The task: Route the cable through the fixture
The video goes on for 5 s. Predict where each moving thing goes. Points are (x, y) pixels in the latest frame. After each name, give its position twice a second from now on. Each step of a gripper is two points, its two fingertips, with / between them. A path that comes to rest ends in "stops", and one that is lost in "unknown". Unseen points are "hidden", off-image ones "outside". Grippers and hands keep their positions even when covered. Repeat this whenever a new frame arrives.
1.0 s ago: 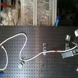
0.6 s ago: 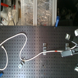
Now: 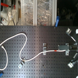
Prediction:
robot's right gripper: (73, 23)/(73, 23) (72, 26)/(72, 25) (70, 29)/(70, 29) (69, 30)/(69, 29) (64, 27)/(64, 27) (65, 29)/(65, 28) (60, 29)/(61, 28) (61, 30)/(61, 29) (61, 31)/(61, 30) (60, 31)/(60, 30) (59, 29)/(59, 28)

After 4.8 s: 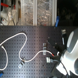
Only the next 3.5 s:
robot's right gripper: (59, 30)/(60, 30) (59, 30)/(59, 30) (59, 31)/(59, 30) (59, 31)/(59, 31) (58, 29)/(58, 28) (58, 28)/(59, 27) (58, 26)/(58, 26) (57, 25)/(58, 24)

